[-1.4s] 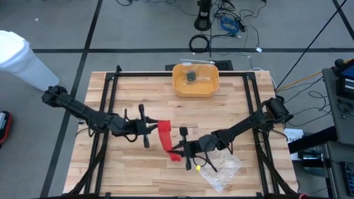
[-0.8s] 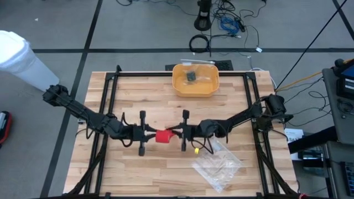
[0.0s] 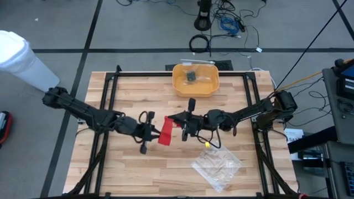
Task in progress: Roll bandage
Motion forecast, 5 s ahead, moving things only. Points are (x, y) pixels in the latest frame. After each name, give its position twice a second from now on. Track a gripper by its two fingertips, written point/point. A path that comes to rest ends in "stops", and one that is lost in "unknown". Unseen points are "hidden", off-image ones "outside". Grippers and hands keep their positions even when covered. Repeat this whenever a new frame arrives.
red bandage: (167, 131) (168, 129) (170, 128) (171, 126) (173, 119) (172, 120) (172, 123) (172, 124) (172, 124) (176, 121) (176, 126)
robot's left gripper: (166, 136)/(166, 137) (167, 130)/(167, 131) (168, 124)/(168, 124) (169, 120)/(169, 120) (173, 115)/(173, 116) (171, 114)/(171, 114) (171, 117)/(171, 118) stops
robot's right gripper: (168, 116)/(168, 116) (170, 129)/(170, 129) (170, 134)/(170, 133) (171, 134)/(170, 132) (174, 124)/(172, 124) (177, 126)/(178, 122) (180, 139)/(181, 133) (181, 137)/(181, 131) (178, 131)/(179, 126) (186, 116)/(186, 116) (182, 149)/(182, 149)

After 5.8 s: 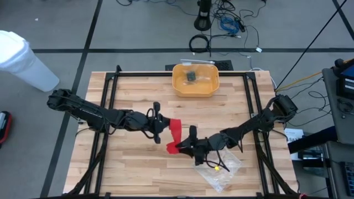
red bandage: (175, 135) (175, 130) (176, 127) (176, 130) (175, 130) (175, 131) (173, 133) (171, 135) stops
robot's left gripper: (175, 121)/(175, 122) (176, 117)/(176, 118) (176, 120)/(176, 120) (176, 122)/(176, 122) (176, 123)/(176, 123) (176, 120)/(176, 121) (175, 115)/(175, 116) (170, 118)/(170, 119) (171, 123)/(171, 123) (170, 132)/(170, 133) (169, 140)/(169, 140)
robot's right gripper: (176, 150)/(175, 147) (179, 148)/(178, 140) (182, 137)/(185, 130) (178, 141)/(179, 134) (175, 137)/(175, 136) (170, 145)/(170, 145) (166, 156)/(166, 156) (169, 156)/(169, 156) (168, 154)/(168, 154) (168, 142)/(168, 142) (173, 124)/(173, 124)

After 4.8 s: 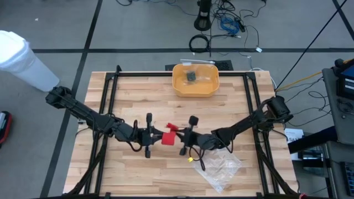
red bandage: (169, 135) (170, 136) (171, 135) (170, 136) (171, 134) (171, 128) (169, 143) (170, 138) (171, 134) stops
robot's left gripper: (169, 135)/(169, 136) (168, 144)/(168, 145) (170, 139)/(170, 139) (171, 136)/(171, 137) (171, 132)/(171, 133) (172, 129)/(172, 130) (170, 131)/(170, 132) (172, 128)/(172, 129) stops
robot's right gripper: (172, 131)/(172, 131) (176, 116)/(176, 116) (175, 123)/(175, 123) (172, 133)/(172, 133) (170, 142)/(170, 141) (173, 151)/(172, 148) (183, 144)/(185, 137) (181, 146)/(181, 140) (169, 150)/(169, 142) (168, 145)/(168, 144) (168, 140)/(168, 140)

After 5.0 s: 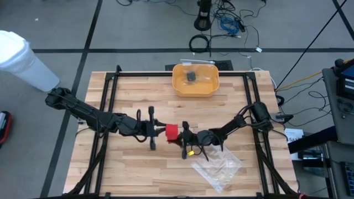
robot's left gripper: (172, 126)/(172, 126) (169, 140)/(169, 141) (168, 142)/(168, 142) (170, 131)/(170, 132) (172, 130)/(172, 131) (172, 131)/(172, 132) (173, 130)/(173, 131) (174, 127)/(174, 128) stops
robot's right gripper: (168, 140)/(168, 140) (170, 117)/(170, 117) (173, 121)/(173, 121) (165, 133)/(165, 133) (165, 137)/(165, 137) (166, 143)/(166, 141) (167, 143)/(166, 142) (168, 139)/(166, 140) (168, 137)/(166, 141) (171, 132)/(172, 131) (192, 128)/(195, 123)

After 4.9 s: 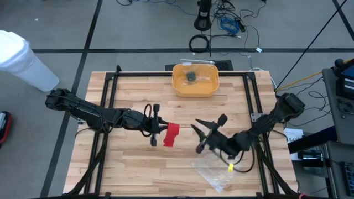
robot's right gripper: (191, 124)/(194, 120) (184, 139)/(184, 134) (177, 142)/(176, 137) (175, 143)/(174, 139) (174, 144)/(174, 140) (174, 140)/(174, 135) (176, 144)/(176, 139) (176, 138)/(176, 134) (175, 138)/(175, 138) (180, 141)/(180, 140) (183, 146)/(183, 143)

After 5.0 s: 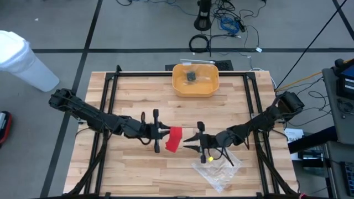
red bandage: (174, 138) (179, 126) (185, 121) (185, 121) (185, 121) (184, 123) (184, 124) (184, 129) (180, 130) (178, 131) (176, 132)
robot's left gripper: (176, 129)/(176, 129) (180, 119)/(180, 120) (184, 121)/(184, 121) (184, 120)/(184, 120) (184, 120)/(184, 121) (183, 122)/(184, 122) (183, 122)/(183, 122) (183, 117)/(183, 117) (180, 114)/(180, 115) (179, 123)/(179, 123) (178, 124)/(178, 125)
robot's right gripper: (183, 146)/(183, 143) (187, 138)/(188, 136) (183, 130)/(185, 127) (185, 131)/(187, 128) (182, 128)/(184, 125) (184, 129)/(185, 128) (184, 130)/(184, 130) (186, 146)/(186, 146) (185, 150)/(185, 150) (182, 151)/(182, 149) (174, 146)/(176, 135)

